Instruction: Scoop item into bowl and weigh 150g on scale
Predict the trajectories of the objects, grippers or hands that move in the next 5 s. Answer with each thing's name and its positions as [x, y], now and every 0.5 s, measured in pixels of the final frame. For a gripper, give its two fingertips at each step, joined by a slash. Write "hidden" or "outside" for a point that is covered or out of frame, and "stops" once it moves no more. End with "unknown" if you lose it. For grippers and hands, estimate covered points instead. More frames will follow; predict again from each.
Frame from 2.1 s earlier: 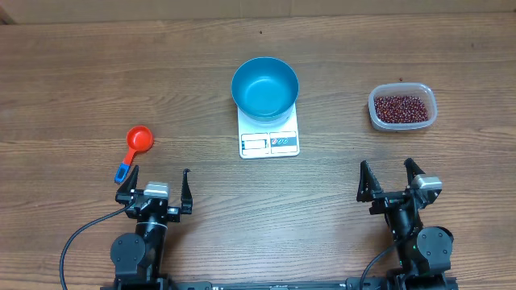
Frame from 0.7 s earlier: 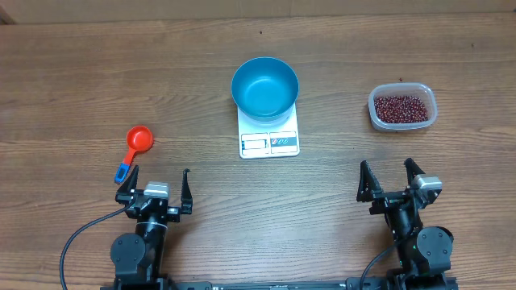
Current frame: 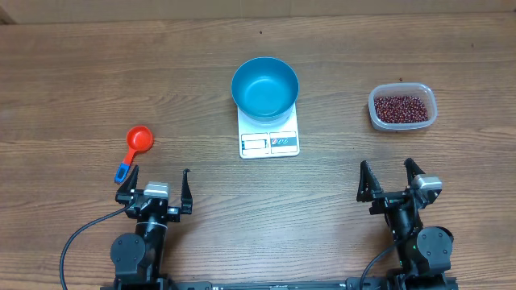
robot's left gripper: [139, 167]/[184, 172] [139, 167]/[184, 172] [139, 167]/[184, 172] [139, 167]/[184, 172] [139, 167]/[184, 172] [139, 168]/[184, 172] [134, 152]/[182, 158] [145, 111]/[189, 119] [124, 112]/[158, 109] [109, 128]/[130, 128] [123, 131]/[136, 134]

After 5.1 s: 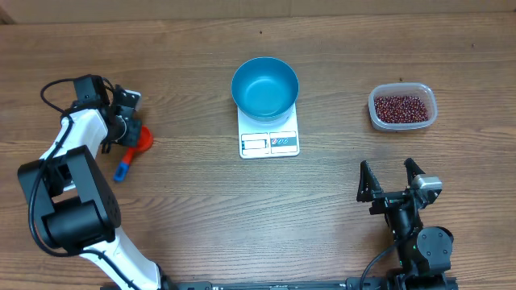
red measuring scoop with blue handle: [135, 147] [138, 126] [152, 102] [210, 111] [247, 113] [252, 103] [264, 99] [268, 112] [272, 113] [276, 115] [282, 117]
robot's left gripper: [126, 132]/[138, 135] [134, 125]/[134, 125] [135, 92]/[135, 92] [201, 115]/[201, 115] [230, 111]/[230, 111] [237, 104]/[237, 104] [246, 103]/[246, 103] [254, 119]/[254, 119] [261, 123]/[261, 122] [260, 124]/[262, 121] [249, 127]/[266, 105]
robot's right gripper: [363, 160]/[402, 158] [363, 160]/[402, 158] [363, 160]/[402, 158] [363, 160]/[402, 158] [347, 167]/[378, 157] [341, 160]/[362, 148] [319, 112]/[329, 112] [288, 120]/[295, 121] [287, 120]/[290, 122] [289, 121]/[289, 121] [291, 123]/[291, 123]

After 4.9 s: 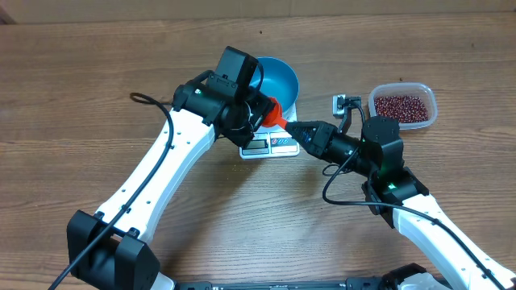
red measuring scoop with blue handle: [280, 117] [304, 116] [363, 112] [369, 111] [369, 114] stops
robot's left gripper: [253, 133]/[268, 109] [234, 95]/[252, 89] [265, 119]/[266, 119] [272, 146]/[272, 146] [270, 144]/[270, 144] [275, 142]/[275, 142] [276, 141]/[276, 141] stops
robot's right gripper: [290, 122]/[290, 122] [313, 123]/[313, 123] [380, 113]/[380, 113] [375, 118]/[375, 118] [374, 122]/[374, 122] stops

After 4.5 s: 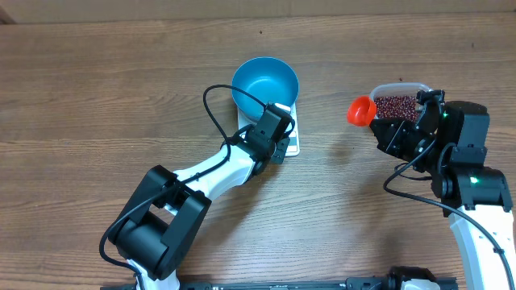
red measuring scoop with blue handle: [369, 116] [369, 116] [369, 116] [369, 117] [369, 117] [369, 123] [369, 139] [383, 128] [391, 127] [392, 130] [393, 132]
robot's left gripper: [273, 138]/[273, 138] [274, 138]/[275, 138] [275, 139]/[275, 139] [275, 140]/[275, 140] [272, 142]/[273, 143] [273, 142]/[273, 142] [278, 117]/[278, 117] [229, 127]/[229, 128] [201, 115]/[242, 136] [205, 100]/[241, 125] [204, 123]/[239, 147]
robot's right gripper: [374, 124]/[374, 124] [374, 124]/[374, 124] [374, 124]/[374, 124] [374, 125]/[374, 125] [374, 125]/[374, 125] [373, 126]/[373, 126] [372, 145]/[372, 145] [385, 137]/[385, 137] [394, 136]/[394, 136] [395, 138]/[395, 138] [395, 141]/[395, 141]

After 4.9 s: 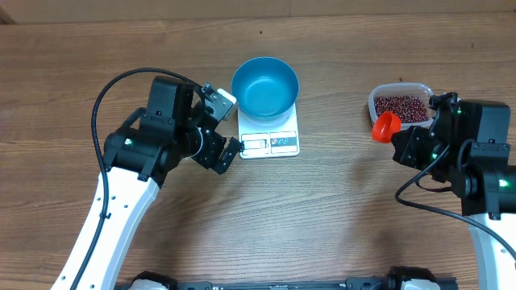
red measuring scoop with blue handle: [393, 132] [393, 133] [393, 134] [393, 135] [393, 135] [408, 118] [430, 89] [427, 99] [418, 103] [409, 107] [405, 110]
robot's right gripper: [395, 140]/[395, 140] [395, 141]/[395, 141] [395, 142]/[395, 142] [395, 142]/[395, 143] [394, 143]/[395, 143] [410, 126]/[410, 126] [442, 96]/[443, 96] [427, 102]/[427, 102] [417, 109]/[417, 109] [398, 110]/[398, 110] [403, 113]/[403, 113]

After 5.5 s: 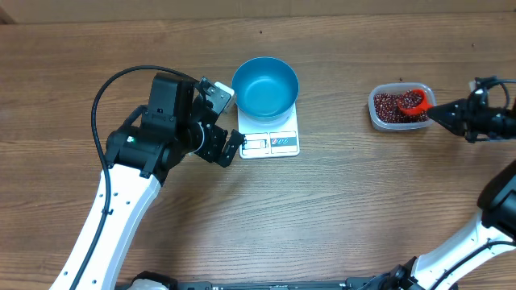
red measuring scoop with blue handle: [420, 106] [422, 103] [391, 89] [355, 77] [306, 78] [283, 81] [284, 84] hidden hidden hidden [409, 64]
robot's right gripper: [424, 112]/[424, 112] [430, 113]/[430, 113] [417, 100]/[417, 100] [366, 87]/[366, 87] [321, 87]/[321, 87] [294, 90]/[294, 90] [288, 84]/[288, 84] [282, 90]/[282, 90] [281, 89]/[281, 89] [294, 73]/[294, 73] [408, 76]/[408, 76]

